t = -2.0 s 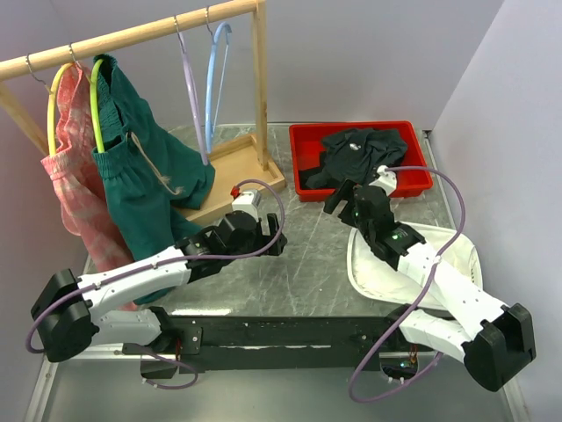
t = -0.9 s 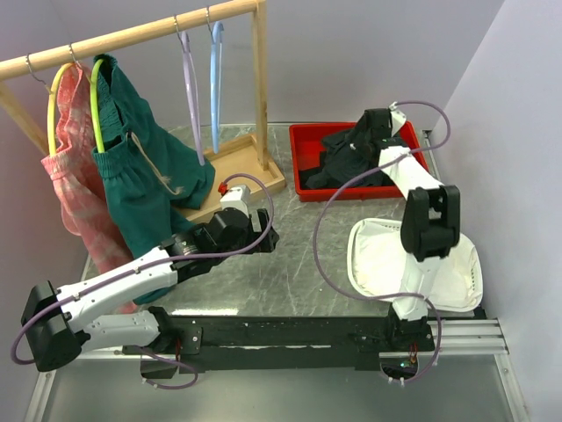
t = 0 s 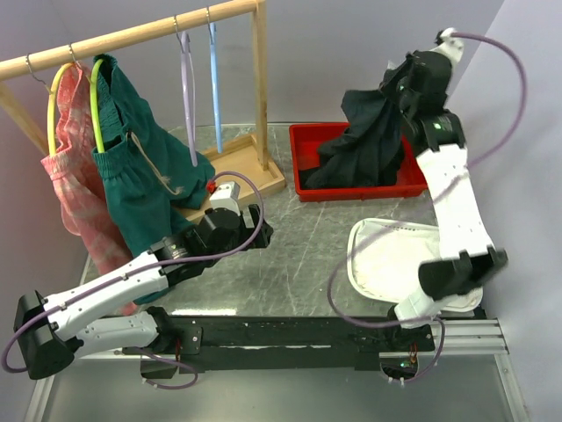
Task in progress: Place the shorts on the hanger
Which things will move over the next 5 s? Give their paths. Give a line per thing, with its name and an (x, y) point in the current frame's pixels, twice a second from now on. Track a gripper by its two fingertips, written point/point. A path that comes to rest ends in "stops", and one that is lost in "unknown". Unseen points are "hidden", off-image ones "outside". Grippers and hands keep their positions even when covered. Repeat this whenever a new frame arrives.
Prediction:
dark navy shorts: (367, 136) (339, 168) (322, 224) (321, 226) (321, 226) (321, 226) (315, 222) (300, 201) (281, 183) (271, 215) (272, 248)
robot's left gripper: (242, 231)/(271, 230) (237, 227)/(265, 224) (245, 243)/(263, 239) (269, 263)/(285, 261) (284, 270)/(298, 269) (287, 267)/(293, 267) (267, 249)/(267, 249) (239, 192)/(239, 192) (201, 141)/(201, 141) (224, 196)/(224, 196) (215, 235)/(244, 236)
robot's right gripper: (387, 75)/(387, 75) (346, 107)/(346, 107) (328, 243)/(328, 243) (323, 235)/(338, 238) (333, 215)/(349, 218) (328, 213)/(341, 215) (338, 217)/(338, 217) (349, 147)/(349, 147) (348, 94)/(348, 94) (326, 176)/(326, 176) (322, 223)/(326, 223)

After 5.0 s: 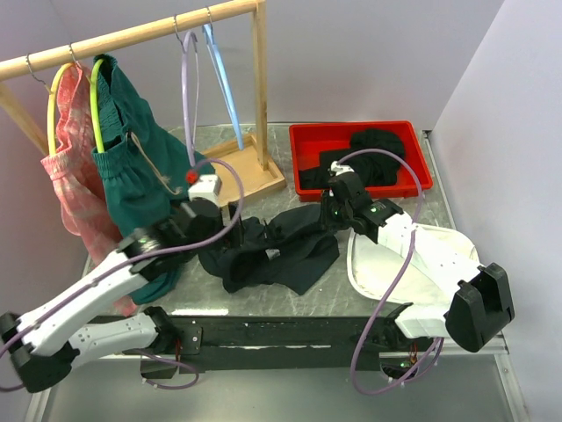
lavender plastic hanger: (189, 95) (190, 95) (189, 94) (186, 93) (178, 94) (171, 103) (160, 127) (151, 137) (251, 159) (256, 212) (239, 233)
robot's left gripper: (213, 230)/(244, 231) (159, 147)/(193, 142) (176, 119)/(206, 113) (187, 108)/(189, 107) (178, 107)/(181, 107) (170, 116)/(173, 115) (155, 158)/(157, 157) (136, 189)/(138, 189) (217, 194)/(219, 195) (228, 239)/(229, 240) (212, 256)/(214, 257)
robot's right gripper: (320, 222)/(327, 222) (314, 217)/(326, 217) (312, 217)/(323, 216) (310, 217)/(321, 216) (309, 217)/(321, 216) (309, 217)/(320, 216) (309, 218)/(320, 217) (311, 218)/(321, 217) (328, 214)/(341, 215) (311, 253)/(328, 249) (307, 260)/(325, 252)

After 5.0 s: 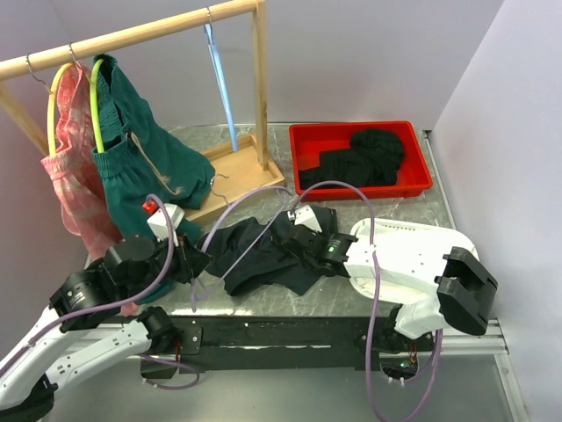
dark navy shorts: (270, 251) (270, 251) (270, 251) (271, 251) (270, 251) (273, 250) (278, 247) (281, 241) (277, 234) (274, 226) (271, 221)
lavender plastic hanger: (238, 235) (235, 235) (233, 236) (232, 244) (240, 252) (248, 252) (256, 245) (265, 237) (262, 220) (256, 216) (251, 213)
robot's left gripper: (211, 257)/(213, 257) (205, 258)/(207, 259) (206, 258)/(208, 259) (206, 265)/(208, 266) (210, 275)/(212, 275) (223, 271)/(224, 271) (231, 261)/(233, 262) (251, 259)/(253, 260) (246, 250)/(248, 250) (244, 243)/(246, 243) (241, 235)/(243, 235)
robot's right gripper: (308, 259)/(325, 251) (308, 262)/(324, 252) (313, 252)/(325, 246) (314, 221)/(314, 221) (306, 207)/(306, 207) (302, 203)/(302, 203) (296, 191)/(296, 191) (281, 174)/(281, 174) (288, 177)/(306, 174) (283, 235)/(295, 234) (275, 248)/(287, 248)

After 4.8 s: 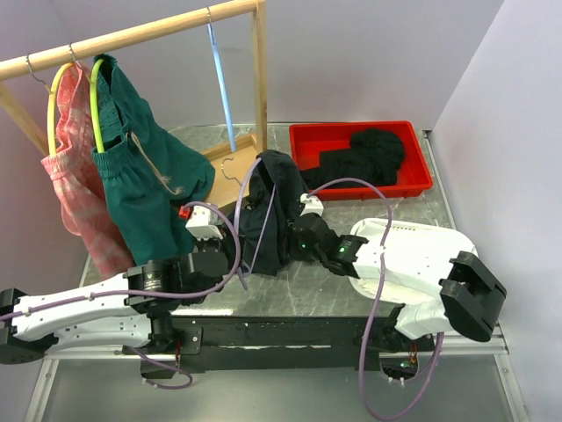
dark navy shorts: (271, 222) (271, 220) (271, 219) (269, 218) (267, 214) (271, 209) (275, 212) (275, 213) (274, 215) (279, 225) (270, 241)
lavender plastic hanger: (252, 214) (250, 213) (248, 212) (246, 211) (243, 206) (251, 197) (255, 199) (254, 200) (254, 202) (275, 208) (282, 233)
robot's left gripper: (242, 236)/(244, 236) (241, 234)/(243, 234) (241, 233)/(243, 233) (238, 232)/(240, 232) (238, 226)/(240, 225) (249, 214)/(251, 213) (255, 211)/(257, 210) (254, 212)/(256, 211) (254, 212)/(256, 210) (271, 225)/(273, 225) (270, 263)/(274, 263)
robot's right gripper: (278, 246)/(290, 246) (284, 258)/(296, 258) (284, 254)/(294, 255) (281, 253)/(289, 254) (283, 255)/(283, 255) (278, 261)/(278, 261) (280, 262)/(280, 262) (280, 264)/(280, 264) (276, 263)/(276, 263) (287, 254)/(287, 254) (283, 281)/(283, 281)

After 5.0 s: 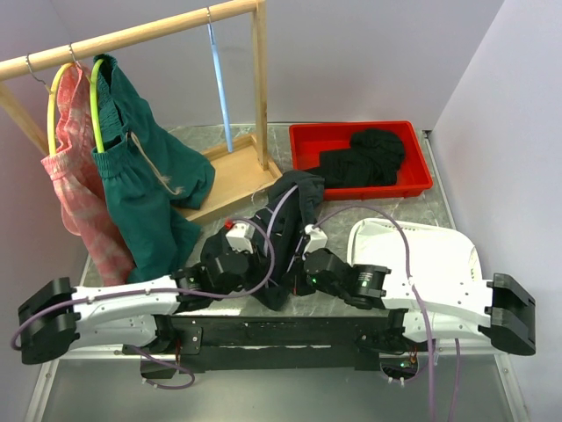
lavender plastic hanger: (282, 232) (281, 238) (281, 239) (281, 239) (281, 240) (282, 240) (282, 239) (283, 239) (288, 236) (293, 233) (286, 220)
robot's left gripper: (269, 261)/(273, 262) (269, 255)/(281, 258) (274, 238)/(283, 239) (261, 235)/(273, 234) (269, 248)/(278, 247) (271, 251)/(280, 251) (274, 253)/(280, 253) (276, 253)/(282, 252) (281, 251)/(287, 251) (291, 251)/(292, 251) (278, 243)/(280, 243)
robot's right gripper: (282, 280)/(282, 280) (286, 283)/(286, 283) (288, 283)/(288, 283) (289, 282)/(289, 282) (291, 283)/(291, 283) (291, 282)/(291, 282) (291, 282)/(291, 282) (292, 283)/(292, 283) (292, 283)/(292, 283) (292, 282)/(292, 282) (291, 256)/(291, 256)

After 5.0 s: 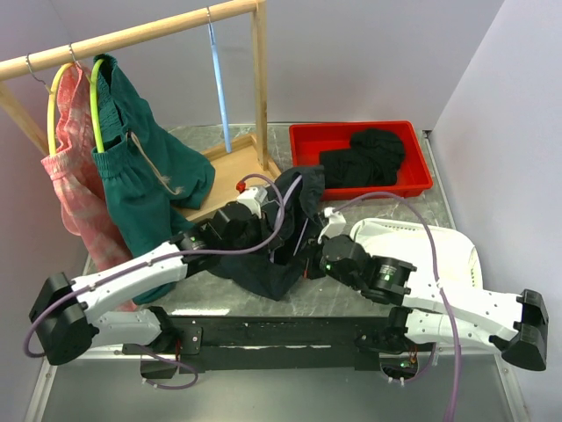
dark navy shorts: (271, 239) (262, 245) (255, 251) (253, 252) (250, 257) (247, 261) stops
lavender plastic hanger: (286, 220) (261, 222) (243, 226) (237, 229) (235, 231) (234, 233) (236, 233) stops
robot's left gripper: (280, 243)/(281, 243) (248, 238)/(250, 239) (228, 254)/(230, 255) (223, 257)/(225, 258) (218, 258)/(220, 258) (221, 262)/(223, 263) (224, 262)/(225, 262) (220, 255)/(226, 258) (202, 243)/(227, 252) (192, 265)/(218, 276) (198, 275)/(222, 286)
robot's right gripper: (291, 259)/(291, 259) (291, 219)/(305, 216) (273, 217)/(288, 214) (271, 205)/(271, 205) (265, 200)/(272, 198) (235, 220)/(242, 212) (221, 218)/(229, 208) (225, 211)/(225, 211) (230, 211)/(230, 211) stops

